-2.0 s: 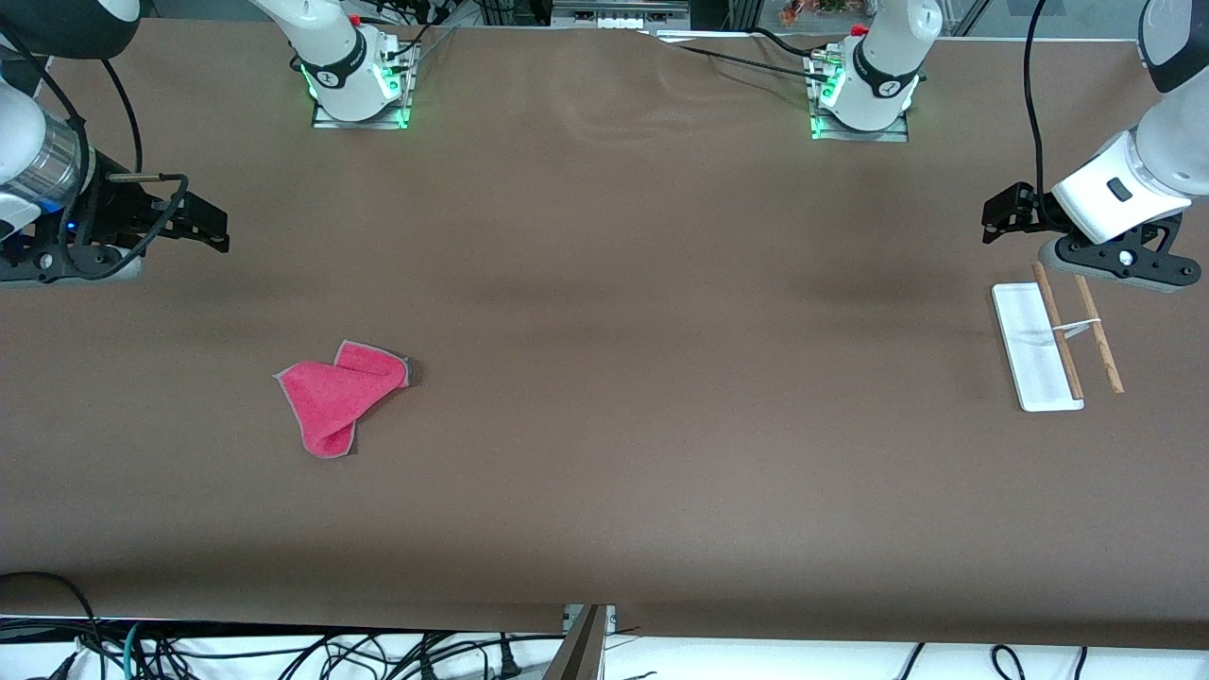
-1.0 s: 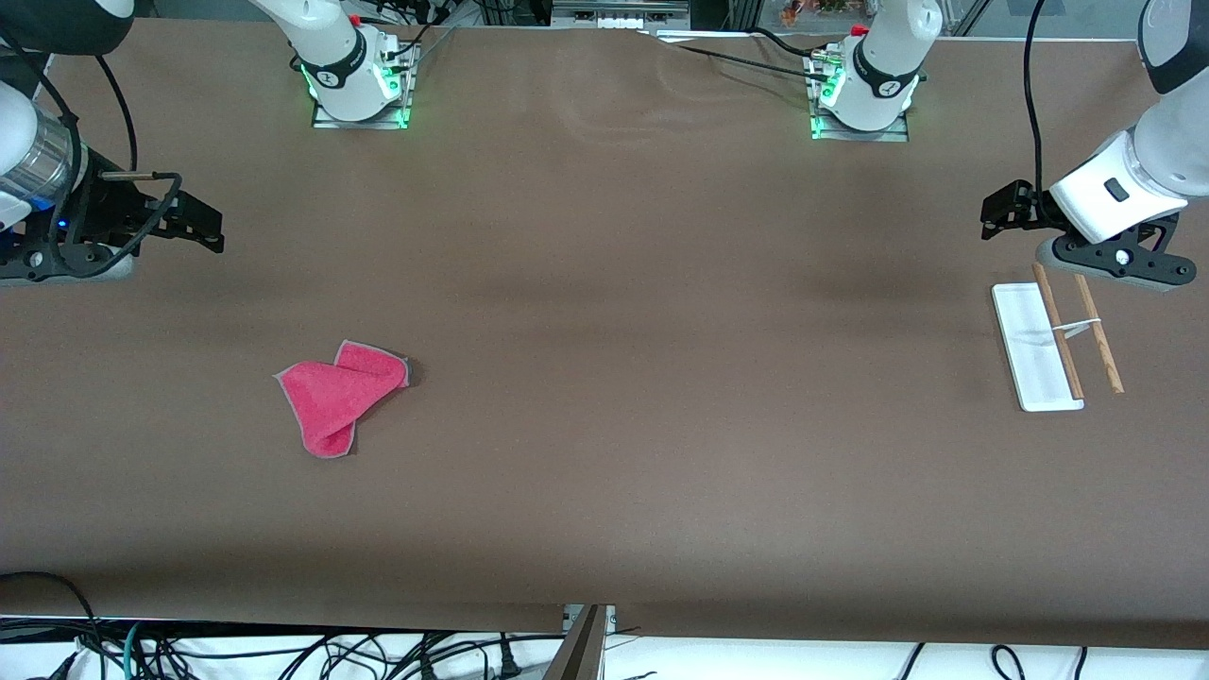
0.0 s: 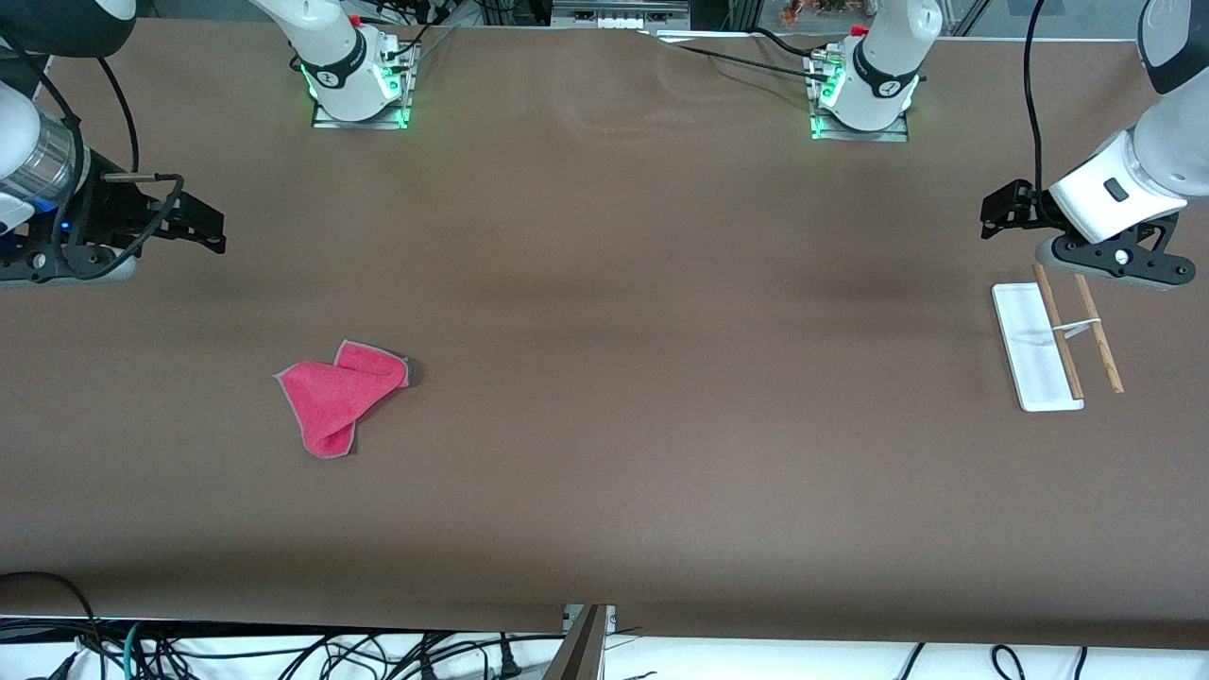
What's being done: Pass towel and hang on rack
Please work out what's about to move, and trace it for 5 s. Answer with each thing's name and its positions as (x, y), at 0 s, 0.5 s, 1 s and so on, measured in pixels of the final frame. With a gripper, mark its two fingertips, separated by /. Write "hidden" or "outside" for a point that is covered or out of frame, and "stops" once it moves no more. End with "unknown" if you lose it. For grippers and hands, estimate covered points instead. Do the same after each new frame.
robot's right gripper: (142, 251)/(218, 247) (148, 256)/(223, 252) (197, 331)/(265, 326) (292, 425)/(347, 420) (318, 449)/(365, 446) (330, 453)/(366, 451) (336, 448)/(367, 447) (330, 446)/(360, 446) (336, 445)/(363, 445) (340, 447)/(343, 447) (346, 440)/(347, 440)

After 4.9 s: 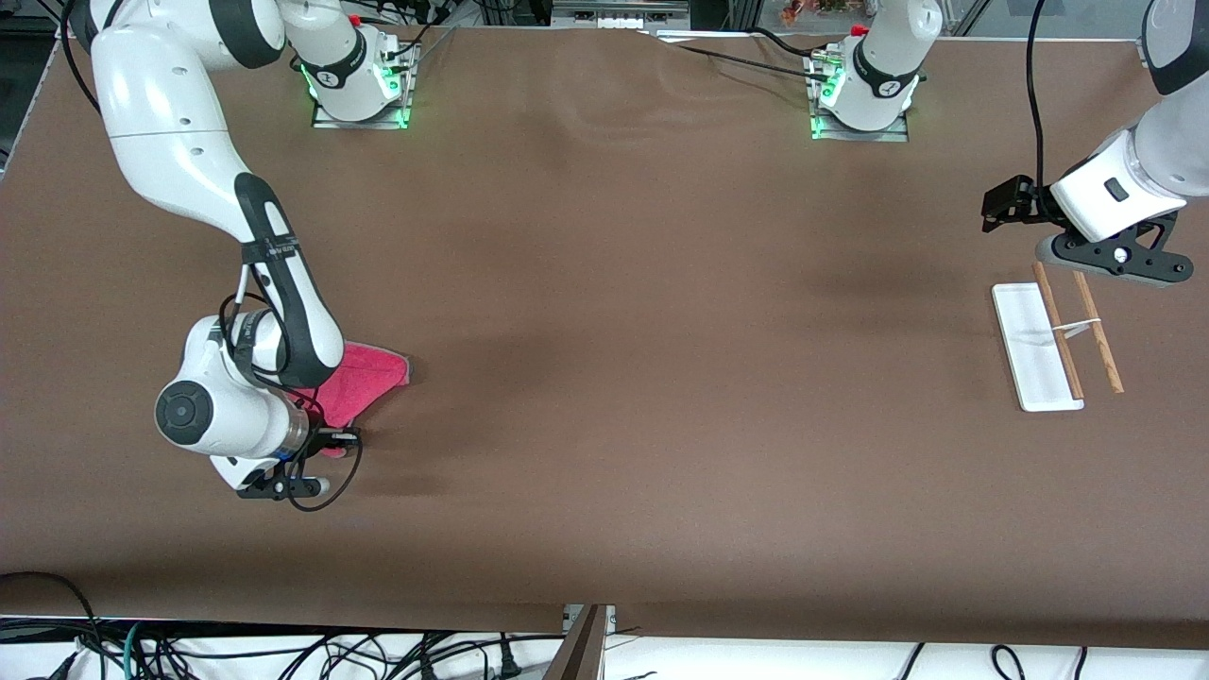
pink and grey towel: (344, 393) (353, 391) (423, 358) (504, 322) (600, 295) (678, 285) (669, 286) (660, 287) (675, 284) stops
robot's left gripper: (989, 224)/(1062, 240) (989, 224)/(1062, 240) (988, 224)/(1061, 240) (987, 224)/(1061, 240) (975, 212)/(1046, 230) (899, 207)/(957, 233) (769, 237)/(814, 268) (731, 246)/(754, 290) (729, 266)/(734, 321) (713, 291)/(708, 348) (699, 284)/(692, 342)
robot's right gripper: (345, 442)/(346, 442) (333, 416)/(334, 416) (373, 357)/(374, 357) (482, 285)/(483, 285) (621, 237)/(621, 238) (666, 228)/(667, 229) (684, 226)/(685, 227) stops

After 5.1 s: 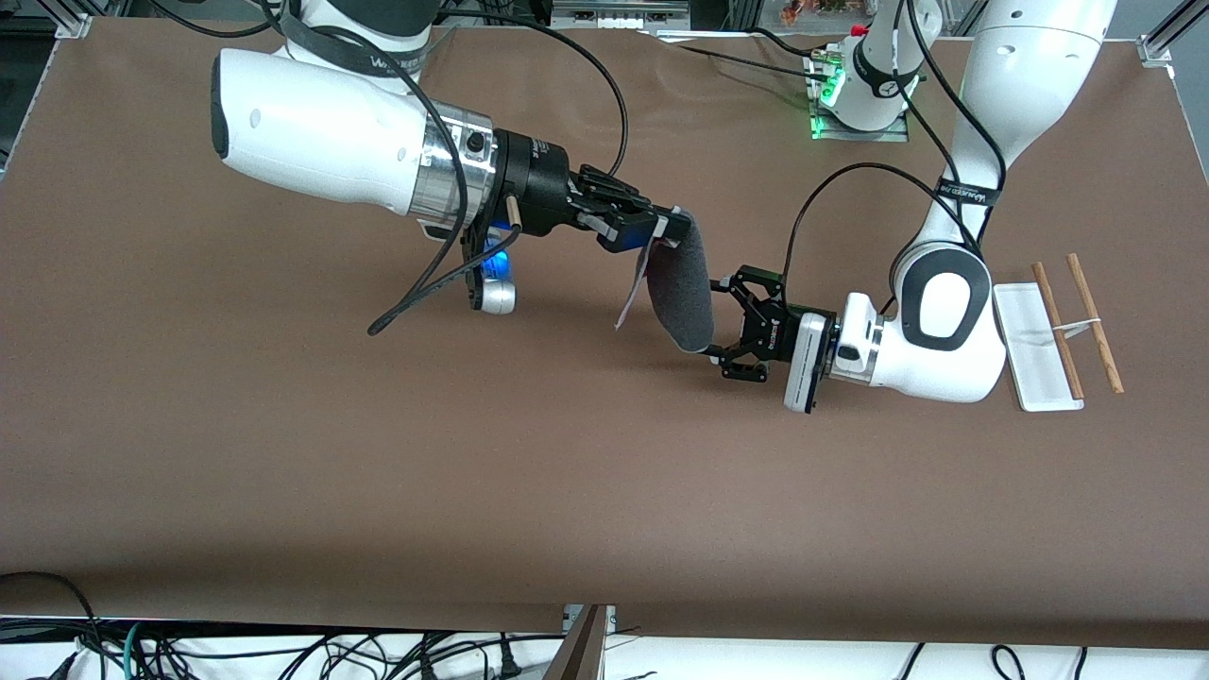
pink and grey towel: (673, 283) (670, 284) (667, 285) (673, 301) (729, 322) (843, 333) (1005, 323) (1069, 321) (1079, 319) (1074, 316) (1068, 314)
robot's left gripper: (699, 285)/(692, 342) (677, 295)/(674, 313) (678, 305)/(677, 307) (688, 304)/(688, 306) (739, 289)/(738, 291) (880, 279)/(880, 281) (1055, 272)/(1055, 274) (1128, 270)/(1129, 272) (1164, 281)/(1165, 283) (1141, 292)/(1141, 293) (1140, 286)/(1147, 301)
robot's right gripper: (685, 228)/(686, 228) (685, 228)/(686, 228) (685, 228)/(686, 228) (665, 219)/(686, 248) (603, 246)/(620, 299) (533, 269)/(544, 314) (403, 256)/(426, 269) (235, 230)/(297, 226) (194, 262)/(269, 256) (171, 278)/(242, 272) (156, 260)/(230, 254)

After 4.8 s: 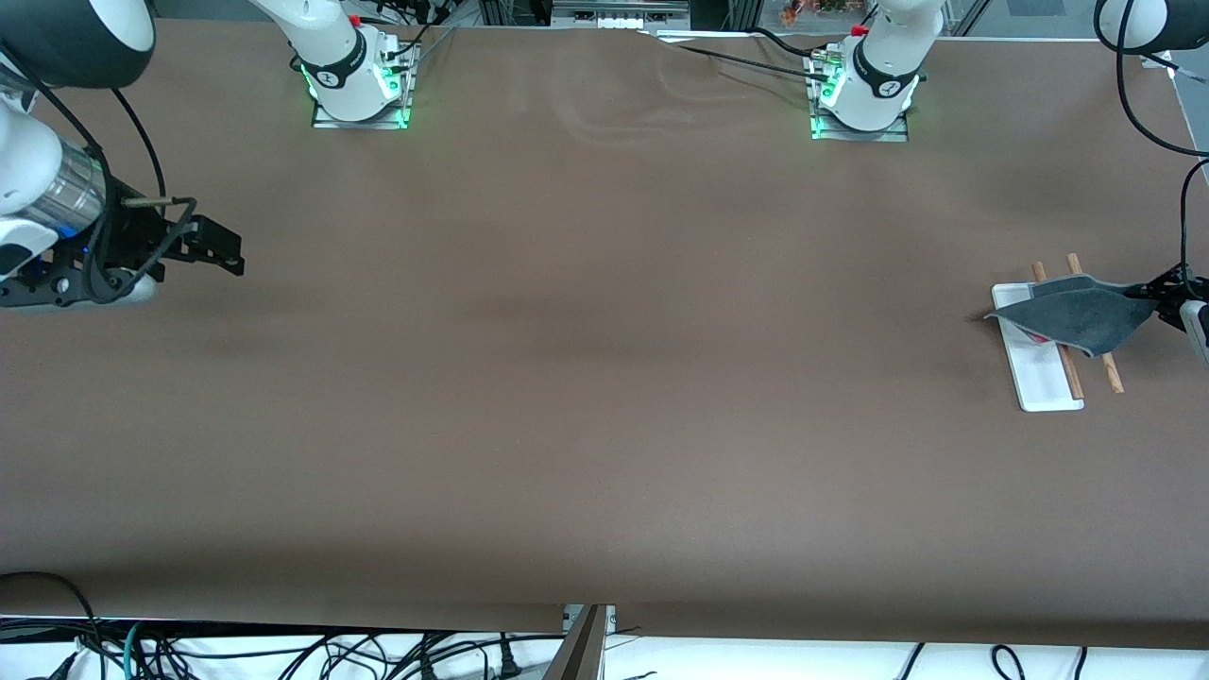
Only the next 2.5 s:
robot's left gripper: (1139, 292)/(1141, 296) (1146, 280)/(1160, 313) (1201, 277)/outside (1125, 281)/(1170, 334) (1027, 249)/(1098, 281) (971, 218)/(1048, 227)
robot's right gripper: (165, 275)/(237, 269) (151, 254)/(225, 248) (145, 262)/(220, 256) (137, 265)/(212, 260) stops

